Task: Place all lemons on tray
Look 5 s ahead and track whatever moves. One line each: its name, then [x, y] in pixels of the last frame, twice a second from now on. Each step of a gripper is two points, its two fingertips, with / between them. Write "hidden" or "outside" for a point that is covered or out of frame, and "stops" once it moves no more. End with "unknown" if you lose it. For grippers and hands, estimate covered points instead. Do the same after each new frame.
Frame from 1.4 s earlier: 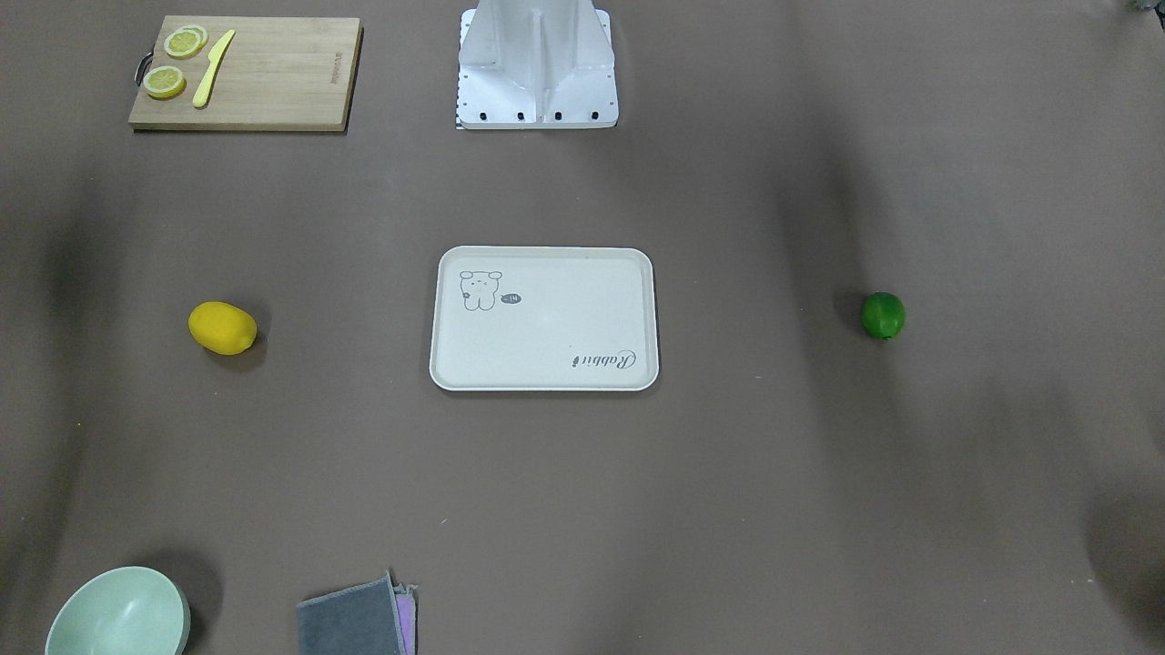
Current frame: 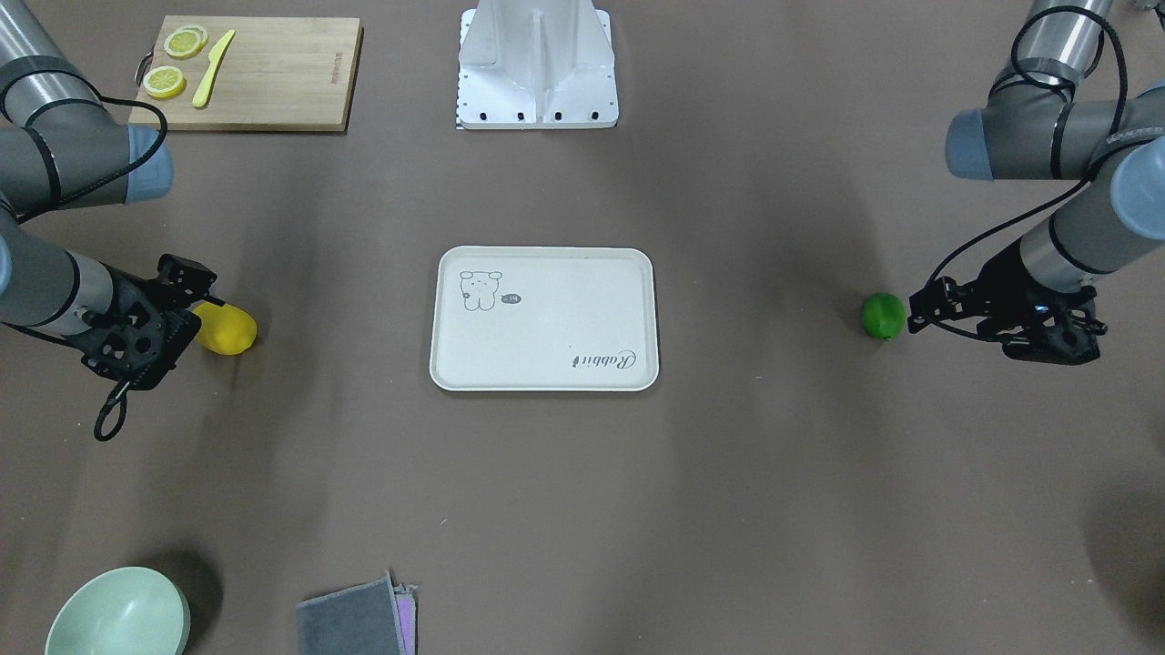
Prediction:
yellow lemon: [222, 327] [222, 327] [222, 327] [222, 327] [223, 328] [227, 332] [265, 332] [318, 328] [397, 293] [424, 298] [451, 303]
green lime: [883, 315] [883, 315] [883, 315] [883, 315] [882, 315] [880, 316] [870, 331] [843, 346] [684, 327] [651, 325] [618, 323]
robot's left gripper: [977, 334]/[912, 327] [950, 345]/[889, 338] [903, 336]/[845, 330] [903, 329]/[846, 324] [910, 319]/[854, 315] [884, 304]/[851, 301] [900, 311]/[871, 309] [851, 336]/[820, 329] [699, 320]/[669, 307] [625, 312]/[595, 299] [615, 309]/[584, 297]
robot's right gripper: [216, 305]/[171, 362] [225, 302]/[185, 358] [234, 299]/[196, 354] [237, 298]/[200, 352] [237, 299]/[201, 351] [235, 308]/[208, 347] [272, 312]/[237, 345] [339, 309]/[296, 324] [417, 284]/[373, 292] [464, 268]/[421, 278] [478, 291]/[437, 304]

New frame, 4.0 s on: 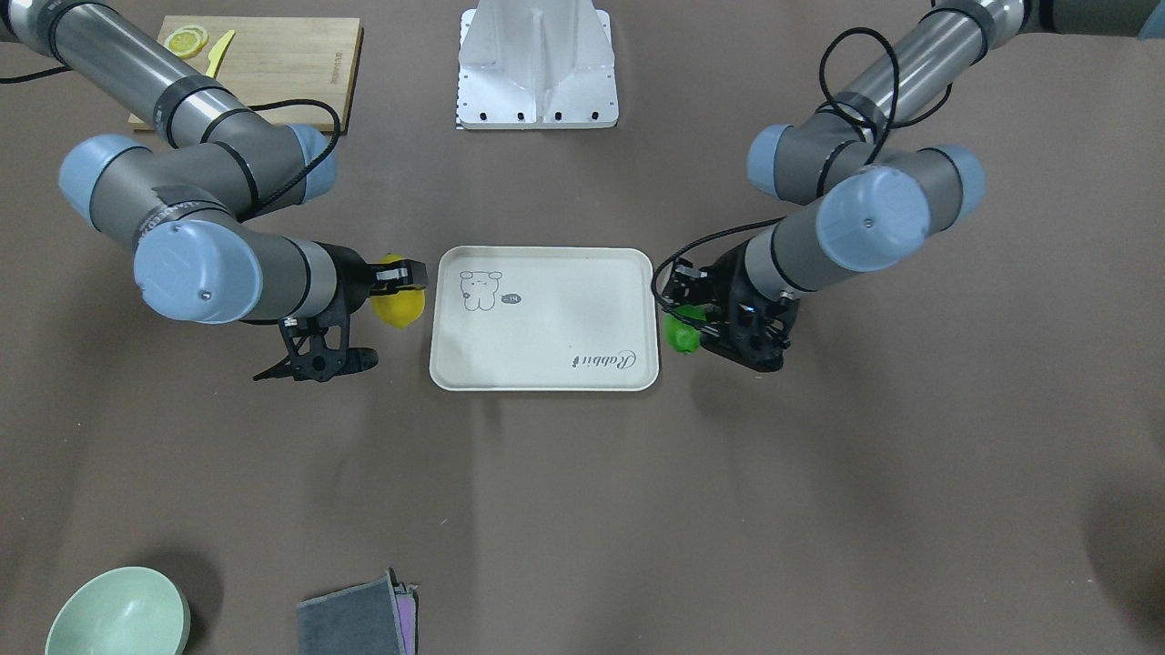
yellow lemon: [397, 293] [424, 298] [451, 303] [464, 309] [463, 316] stops
green lime: [684, 327] [651, 325] [618, 323] [603, 322] stops
robot's left gripper: [699, 320]/[669, 307] [625, 312]/[595, 299] [615, 309]/[584, 297] [661, 313]/[603, 295] [821, 350]/[754, 341] [1045, 317]/[963, 311] outside/[1157, 243] outside outside stops
robot's right gripper: [417, 284]/[373, 292] [464, 268]/[421, 278] [478, 291]/[437, 304] [477, 298]/[435, 310] [477, 304]/[428, 314] [451, 326]/[389, 337] [334, 308]/[273, 319] [191, 304]/[130, 327] outside outside outside

